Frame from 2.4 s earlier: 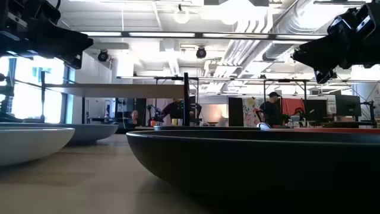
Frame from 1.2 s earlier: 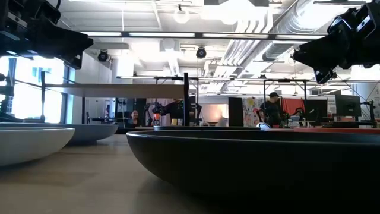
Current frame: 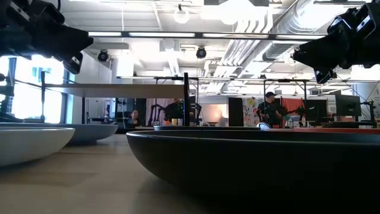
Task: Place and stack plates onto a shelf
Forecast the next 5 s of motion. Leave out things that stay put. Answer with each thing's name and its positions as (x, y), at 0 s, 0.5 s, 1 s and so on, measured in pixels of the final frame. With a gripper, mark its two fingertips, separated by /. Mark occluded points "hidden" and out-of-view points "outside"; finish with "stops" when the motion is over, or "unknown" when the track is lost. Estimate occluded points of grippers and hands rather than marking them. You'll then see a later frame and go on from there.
robot's left gripper: (91, 40)/(88, 36) (93, 12)/(90, 7) outside outside outside outside (112, 2)/outside (112, 5)/outside stops
robot's right gripper: (298, 49)/(293, 57) (298, 49)/(293, 57) (296, 39)/(292, 47) (305, 0)/(300, 10) outside outside (256, 19)/(257, 22) (242, 69)/(242, 70) (241, 102)/(239, 100) (237, 124)/(233, 122) (235, 137)/(232, 133)

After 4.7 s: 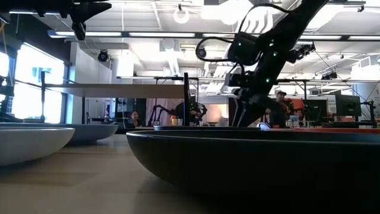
dark green plate: hidden hidden hidden hidden hidden (211, 53) (183, 26) (166, 22) (155, 35) (153, 56) (158, 67)
robot's right gripper: (236, 131)/(233, 128) (236, 138)/(233, 134) (234, 135)/(234, 135) (229, 118)/(229, 118) (222, 85)/(222, 85) (200, 45)/(200, 45) (175, 12)/(175, 12) (165, 4)/(165, 4) (161, 26)/(161, 26) (156, 52)/(156, 52) (162, 62)/(162, 62)

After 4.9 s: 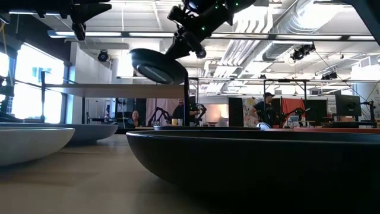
dark green plate: (159, 67) (157, 67) (159, 72) (159, 74) (160, 75) stops
robot's left gripper: (112, 7)/(111, 2) (112, 7)/(111, 2) (112, 7)/(111, 2) (112, 7)/(111, 2) (112, 7)/(111, 2) (119, 32)/(120, 28) (126, 36)/(129, 33) (128, 61)/(133, 55) (130, 68)/(134, 63) (123, 54)/(128, 49) (124, 50)/(128, 44)
robot's right gripper: (161, 60)/(161, 60) (160, 62)/(160, 62) (161, 69)/(161, 69) (161, 72)/(161, 72) (163, 73)/(163, 73) (162, 73)/(162, 73) (163, 74)/(163, 74) (163, 74)/(163, 74) (163, 74)/(163, 74) (166, 76)/(166, 76) (168, 78)/(168, 78)

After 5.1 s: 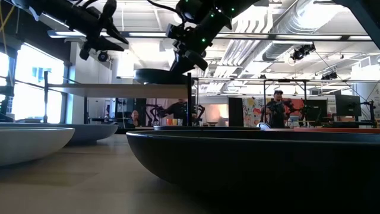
robot's left gripper: (125, 49)/(128, 44) (129, 34)/(131, 28) stops
robot's right gripper: (168, 77)/(168, 77) (166, 76)/(166, 76) (166, 76)/(166, 76) (166, 76)/(166, 76) (167, 77)/(167, 77) (166, 77)/(166, 77) (166, 77)/(165, 75) (161, 70)/(160, 68) (164, 72)/(163, 71) (161, 75)/(161, 74) (156, 70)/(156, 70)

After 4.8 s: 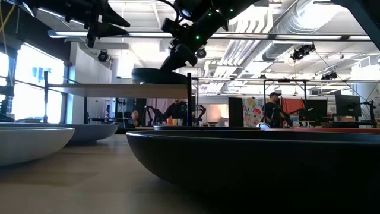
robot's left gripper: (128, 32)/(130, 27) (128, 32)/(130, 27) (128, 32)/(130, 27) (128, 32)/(130, 27) (128, 32)/(130, 27) (128, 32)/(130, 26) (132, 29)/(133, 23) outside outside (76, 20)/(76, 8) (70, 55)/(70, 46)
robot's right gripper: (158, 72)/(158, 72) (157, 70)/(156, 70) (157, 71)/(157, 70) (157, 52)/(157, 51) (151, 31)/(152, 33) (147, 22)/(150, 27) (149, 21)/(152, 27) (160, 26)/(162, 32) (177, 36)/(178, 42) (183, 41)/(184, 46) (214, 55)/(214, 60)

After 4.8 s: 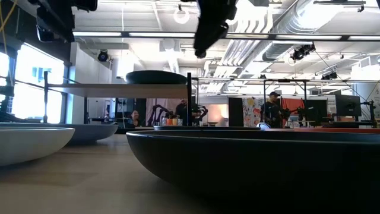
blue-gray plate: (52, 133) (52, 133) (52, 133) (52, 133) (52, 132) (51, 131) (46, 115) (38, 89) (49, 61) (79, 43) (115, 41)
robot's left gripper: (72, 41)/(72, 31) (68, 72)/(69, 66) (76, 105)/(80, 102) (77, 124)/(82, 123) (75, 134)/(81, 134) (71, 134)/(72, 134) (59, 105)/(59, 105) (26, 76)/(26, 76) (19, 51)/(19, 51) (77, 33)/(77, 33) (105, 33)/(105, 33)
robot's right gripper: (196, 48)/(197, 54) (230, 55)/(229, 60) (235, 52)/(232, 57) (235, 51)/(232, 57) (235, 51)/(232, 57) (234, 51)/(232, 56) (232, 51)/(229, 56) (227, 49)/(225, 55) (212, 49)/(212, 55) (215, 48)/(217, 54) (222, 45)/(223, 52)

